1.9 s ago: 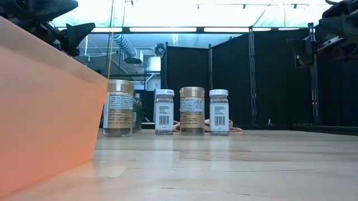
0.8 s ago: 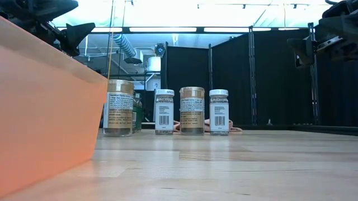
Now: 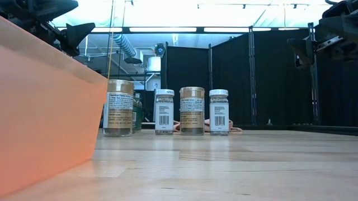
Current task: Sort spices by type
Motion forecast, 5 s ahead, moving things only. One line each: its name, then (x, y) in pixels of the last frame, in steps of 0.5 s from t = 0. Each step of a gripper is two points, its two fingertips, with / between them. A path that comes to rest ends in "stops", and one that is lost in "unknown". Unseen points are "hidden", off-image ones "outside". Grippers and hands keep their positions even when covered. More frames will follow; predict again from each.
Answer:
robot's left gripper: (94, 24)/(74, 3) (94, 24)/(74, 3) (94, 24)/(74, 3) (93, 21)/outside (92, 20)/outside (87, 6)/outside (83, 1)/outside (85, 6)/outside outside outside (85, 2)/outside
robot's right gripper: (318, 25)/(286, 45) (318, 25)/(286, 45) (318, 25)/(286, 45) (318, 25)/(286, 45) (313, 27)/(283, 46) (290, 19)/(275, 41) outside/(288, 7) outside/(289, 11) outside outside (209, 17)/(214, 29)

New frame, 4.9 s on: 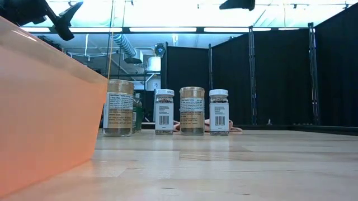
white-capped spice jar: (219, 112) (219, 112) (219, 112) (219, 112) (222, 112) (212, 88) (180, 41) hidden hidden (33, 15) (35, 40)
robot's left gripper: outside (87, 4)/outside (88, 6)/outside (88, 7)/outside (88, 7)/outside (89, 7)/outside (89, 7)/outside (90, 11)/outside (88, 4)/outside stops
robot's right gripper: (211, 4)/(216, 17) (209, 62)/(213, 67) (212, 95)/(214, 95) (215, 105)/(217, 104) (217, 105)/(219, 103) (211, 74)/(213, 78) (176, 16)/(175, 30) outside outside outside/(66, 12) outside/(63, 17)

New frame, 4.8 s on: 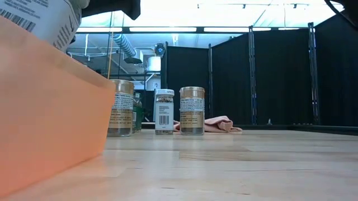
white-capped spice jar: (31, 31) (41, 53) (52, 75) (55, 85) (54, 88) (53, 91) stops
tan-labelled spice jar: (119, 108) (119, 108) (119, 108) (119, 108) (119, 108) (119, 108) (119, 108) (119, 108) (119, 108) (121, 106) (124, 80)
robot's left gripper: (87, 1)/outside (88, 3)/outside (91, 10)/outside (92, 12)/outside (94, 20)/outside (104, 31)/(97, 2) (118, 67)/(115, 51) (122, 80)/(120, 72) (125, 95)/(123, 91) (125, 96)/(124, 93) (132, 67)/(131, 59)
robot's right gripper: outside/(54, 11) (44, 18)/(69, 43) (52, 37)/(75, 58) (30, 20)/(69, 53) outside outside outside outside outside outside outside

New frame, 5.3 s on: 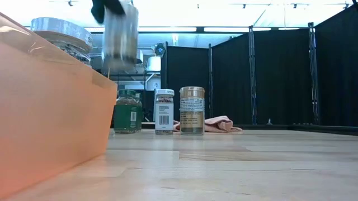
robot's left gripper: (125, 17)/outside outside outside outside outside outside outside outside outside outside outside

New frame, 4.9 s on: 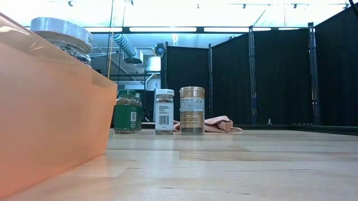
robot's left gripper: outside outside outside outside outside outside (184, 29)/(189, 19) (201, 64)/(205, 59) (198, 85)/(202, 83) (192, 90)/(196, 88) (191, 97)/(194, 96)
robot's right gripper: outside outside outside (199, 16)/(202, 25) (192, 51)/(196, 55) outside/(210, 6) outside outside stops

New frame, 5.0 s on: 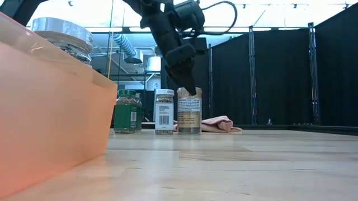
tan-labelled spice jar: (190, 111) (193, 111) (196, 102) (201, 90) (203, 65) (199, 46) (191, 33) (179, 19) (157, 4) hidden hidden
robot's left gripper: (191, 97)/(194, 96) (192, 99)/(196, 99) (190, 98)/(194, 97) (200, 76)/(205, 73) (202, 50)/(207, 45) (195, 39)/(199, 31) (196, 26)/(197, 14) (180, 7)/outside outside outside outside

